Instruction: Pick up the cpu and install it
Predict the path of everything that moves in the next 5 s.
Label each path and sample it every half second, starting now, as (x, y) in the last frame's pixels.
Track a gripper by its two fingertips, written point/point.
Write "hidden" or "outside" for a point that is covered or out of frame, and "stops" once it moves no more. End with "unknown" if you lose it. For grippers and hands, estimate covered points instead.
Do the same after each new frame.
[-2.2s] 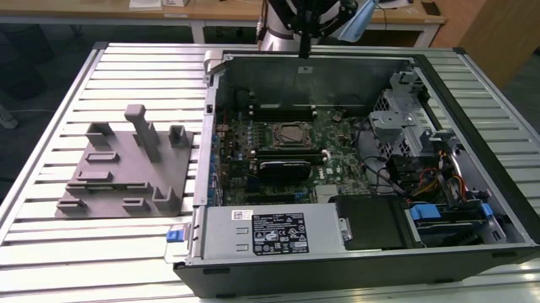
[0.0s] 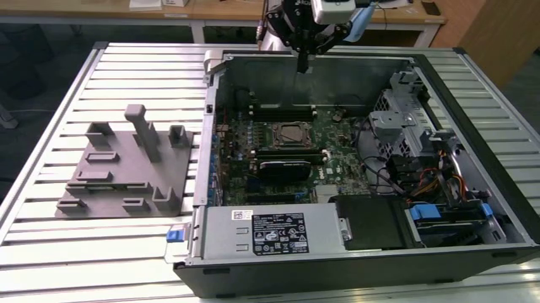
gripper: (301, 78)/(301, 78) (301, 82)/(300, 81) (300, 83)/(300, 83) (300, 86)/(300, 86) (299, 88)/(299, 88) (299, 91)/(298, 91) (298, 94)/(298, 94) (298, 97)/(298, 97) (298, 99)/(297, 99) (298, 103)/(297, 103) (297, 107)/(297, 107)

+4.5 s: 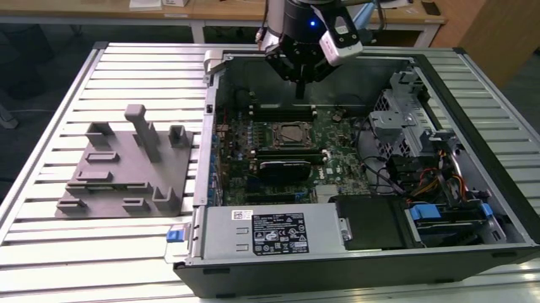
gripper: (298, 103)/(297, 103) (297, 107)/(297, 107) (297, 114)/(297, 114) (297, 117)/(296, 117) (296, 120)/(296, 120) stops

